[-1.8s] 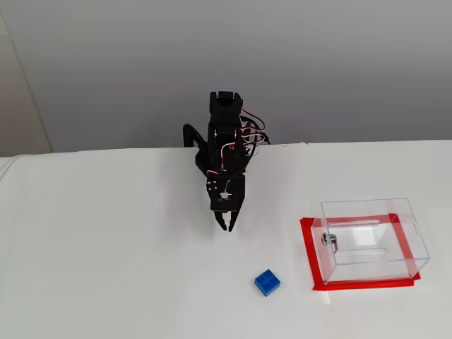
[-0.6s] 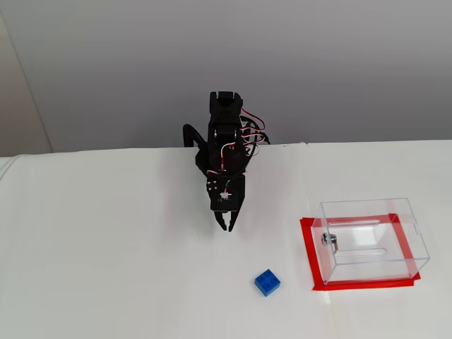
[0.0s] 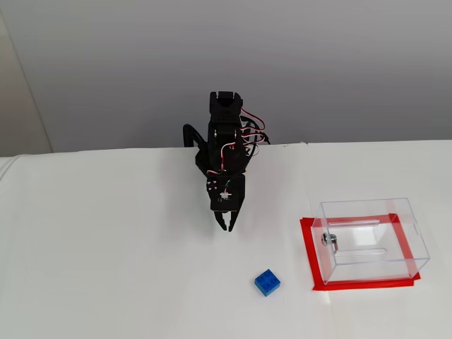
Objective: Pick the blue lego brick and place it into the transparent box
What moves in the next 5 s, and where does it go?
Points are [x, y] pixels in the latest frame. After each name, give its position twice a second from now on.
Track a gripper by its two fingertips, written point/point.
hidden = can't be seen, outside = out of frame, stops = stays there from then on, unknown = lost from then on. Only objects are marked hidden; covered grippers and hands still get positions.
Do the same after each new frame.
gripper: [228, 229]/[228, 229] [228, 229]/[228, 229] [228, 229]/[228, 229] [228, 229]/[228, 229] [228, 229]/[228, 229] [228, 229]/[228, 229] [228, 229]/[228, 229] [228, 229]/[228, 229] [228, 229]/[228, 229] [242, 233]/[242, 233] [245, 230]/[245, 230]

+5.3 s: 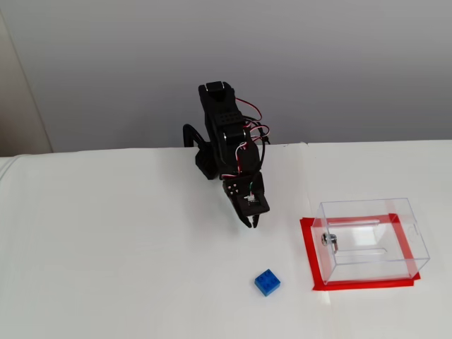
gripper: [254, 225]/[254, 225] [250, 225]/[249, 225] [250, 229]/[250, 229] [252, 240]/[247, 241] [254, 249]/[239, 253] [266, 259]/[246, 266] [269, 268]/[251, 276] [274, 271]/[256, 281] [276, 271]/[258, 281] [274, 272]/[254, 283] [277, 283]/[257, 294]

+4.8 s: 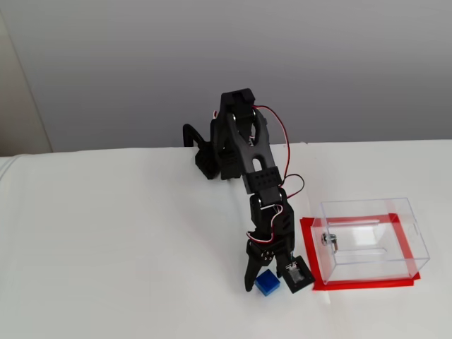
blue lego brick: [267, 282] [268, 282] [272, 281] [276, 280] [287, 265] [293, 232] [295, 217] [339, 215] [366, 217] [375, 224] [358, 241]
gripper: [276, 280]/[256, 291] [276, 285]/[256, 296] [276, 285]/[265, 291] [278, 285]/[268, 290] [295, 273]/[284, 279] [300, 244]/[288, 250] [304, 226]/[292, 232] [347, 221]/[337, 229] [383, 220]/[377, 230] [388, 222]/[382, 231] [387, 222]/[375, 243]

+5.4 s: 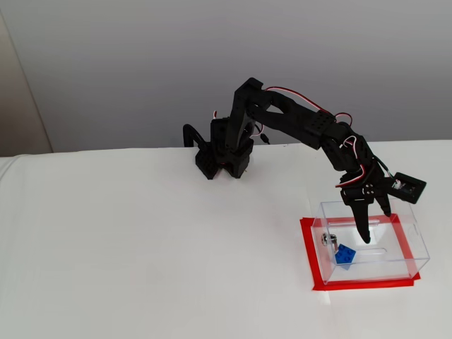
gripper: [387, 222]/[375, 243] [387, 222]/[383, 229] [389, 217]/[389, 217] [345, 210]/[344, 211] [298, 204]/[297, 204] [249, 216]/[248, 216] [237, 229]/[236, 229] [230, 231]/[230, 231] [228, 229]/[227, 229] stops

